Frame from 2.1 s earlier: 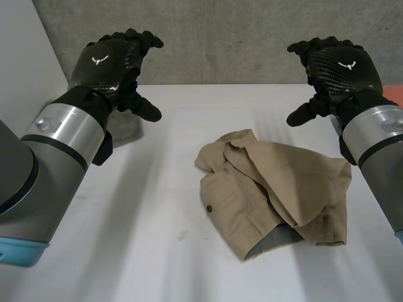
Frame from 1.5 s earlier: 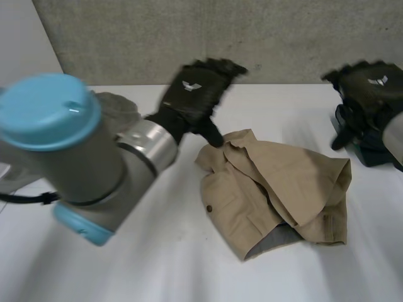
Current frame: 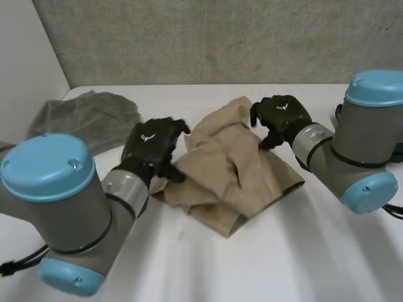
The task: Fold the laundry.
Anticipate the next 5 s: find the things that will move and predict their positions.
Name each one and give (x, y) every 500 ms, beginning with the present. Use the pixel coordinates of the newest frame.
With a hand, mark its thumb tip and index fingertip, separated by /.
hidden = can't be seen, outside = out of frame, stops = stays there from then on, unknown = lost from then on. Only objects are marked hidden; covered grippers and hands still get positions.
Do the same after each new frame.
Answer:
khaki shorts: (227, 171) (222, 168) (217, 165) (224, 153) (219, 107) (214, 86) (223, 159) (231, 155) (224, 66) (225, 172) (226, 202)
left robot hand: (182, 179)/(188, 131) (177, 166)/(186, 121) (173, 152)/(183, 110) (142, 140)/(152, 111) (132, 94)/(138, 70) (129, 78)/(134, 53) (130, 167)/(146, 136) (156, 124)/(173, 95) (150, 72)/(161, 35) (141, 213)/(156, 189) (151, 208)/(172, 183)
right robot hand: (261, 147)/(253, 123) (260, 154)/(254, 129) (259, 160)/(256, 134) (295, 142)/(279, 114) (299, 96)/(283, 66) (298, 83)/(283, 53) (317, 166)/(295, 144) (311, 125)/(295, 101) (292, 72)/(279, 35) (296, 206)/(278, 185) (305, 239)/(286, 219)

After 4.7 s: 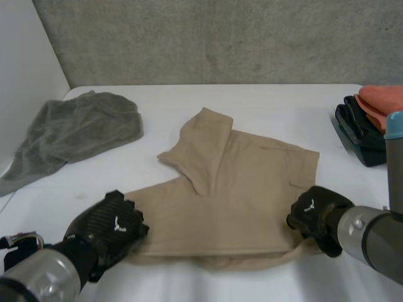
khaki shorts: (228, 198) (225, 205) (224, 206) (224, 206) (220, 200) (214, 198) (214, 195) (228, 213) (241, 195) (249, 178) (253, 178)
left robot hand: (131, 250)/(146, 232) (164, 180)/(190, 150) (173, 173)/(194, 146) (165, 174)/(184, 148) (154, 155)/(167, 137) (144, 157)/(157, 131) (125, 274)/(152, 226) (123, 271)/(148, 239) (155, 185)/(171, 158) (185, 131)/(202, 88) (187, 151)/(207, 94)
right robot hand: (309, 240)/(290, 223) (303, 238)/(283, 217) (300, 237)/(280, 215) (299, 238)/(279, 216) (298, 234)/(278, 211) (293, 230)/(272, 206) (303, 223)/(286, 196) (325, 243)/(306, 221) (324, 195)/(311, 174) (328, 169)/(314, 131) (335, 190)/(325, 158)

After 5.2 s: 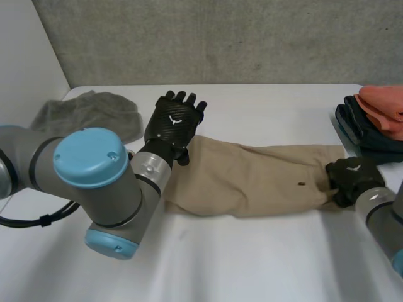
khaki shorts: (253, 178) (247, 176) (241, 188) (238, 193) (238, 193) (272, 154) (330, 89) (387, 24) (385, 96) (383, 102) (383, 102)
left robot hand: (185, 163)/(204, 104) (166, 143)/(182, 75) (210, 179)/(229, 117) (240, 186)/(271, 123) (261, 174)/(310, 104) (266, 155)/(322, 77) (262, 132)/(315, 44) (257, 109)/(309, 12) (258, 131)/(307, 44) (275, 131)/(334, 35) (192, 139)/(231, 72)
right robot hand: (336, 199)/(329, 179) (234, 203)/(208, 171) (268, 193)/(251, 145) (275, 208)/(257, 152) (265, 241)/(237, 183) outside outside outside outside outside outside

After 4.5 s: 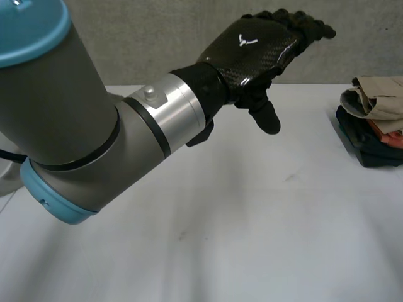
gray towel: (76, 134) (76, 134) (76, 134) (75, 133) (74, 129) (153, 160) (231, 191) (230, 189) (230, 186) (236, 178) (241, 170)
left robot hand: (275, 131)/(334, 35) (192, 139)/(231, 72) (109, 147)/(128, 110) (92, 150)/(105, 121) (85, 125)/(95, 100) (156, 144)/(172, 106) (222, 169)/(244, 119) (183, 175)/(203, 139) (153, 179)/(171, 154) (155, 178)/(172, 153) (156, 177)/(174, 152)
right robot hand: outside outside (292, 208)/(264, 152) (293, 207)/(265, 152) (294, 207)/(267, 150) (311, 191)/(291, 132) (319, 187)/(303, 127) (278, 243)/(250, 189) (250, 280)/(214, 233) (271, 244)/(243, 205) (293, 208)/(273, 177)

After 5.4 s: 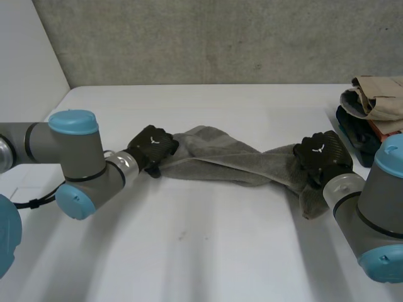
gray towel: (246, 164) (259, 152) (247, 119) (217, 70) (214, 83) (230, 139) (230, 148) (215, 140) (210, 94) (208, 39) (212, 135)
left robot hand: (157, 176)/(175, 151) (139, 135)/(151, 113) (117, 100)/(126, 79) (93, 69)/(100, 47) (92, 86)/(99, 61) (106, 135)/(115, 105) (107, 141)/(117, 111) (79, 136)/(91, 105) (73, 92)/(82, 64) (74, 39)/(79, 14) (99, 162)/(109, 144)
right robot hand: (310, 179)/(296, 154) (329, 150)/(312, 124) (334, 112)/(317, 87) (329, 68)/(316, 45) (325, 107)/(315, 78) (322, 201)/(314, 160) (312, 205)/(308, 174) (363, 166)/(348, 141) (367, 104)/(355, 82) (356, 37)/(351, 17) (333, 165)/(318, 147)

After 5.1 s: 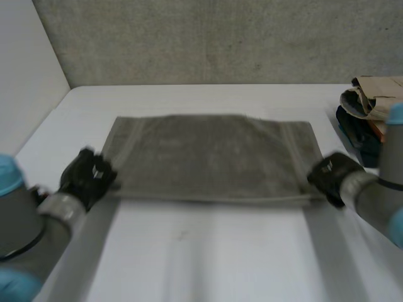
gray towel: (213, 160) (228, 187) (227, 172) (227, 174) (240, 175) (245, 176) (208, 180) (205, 181) (181, 186) stops
left robot hand: (105, 194)/(116, 177) (127, 157)/(139, 137) (152, 128)/(162, 106) (144, 150)/(164, 96) (146, 159)/(165, 103) (132, 149)/(148, 87) (131, 151)/(146, 86) (137, 153)/(154, 88) (129, 143)/(140, 74) (171, 198)/(182, 137) (177, 162)/(202, 99)
right robot hand: (327, 198)/(310, 181) (331, 171)/(319, 154) (322, 135)/(314, 111) (336, 207)/(321, 167) (379, 191)/(369, 168) (303, 144)/(283, 117) (222, 170)/(193, 124) (269, 186)/(258, 161) (171, 219)/(132, 172) (201, 200)/(187, 148) (200, 215)/(175, 162)

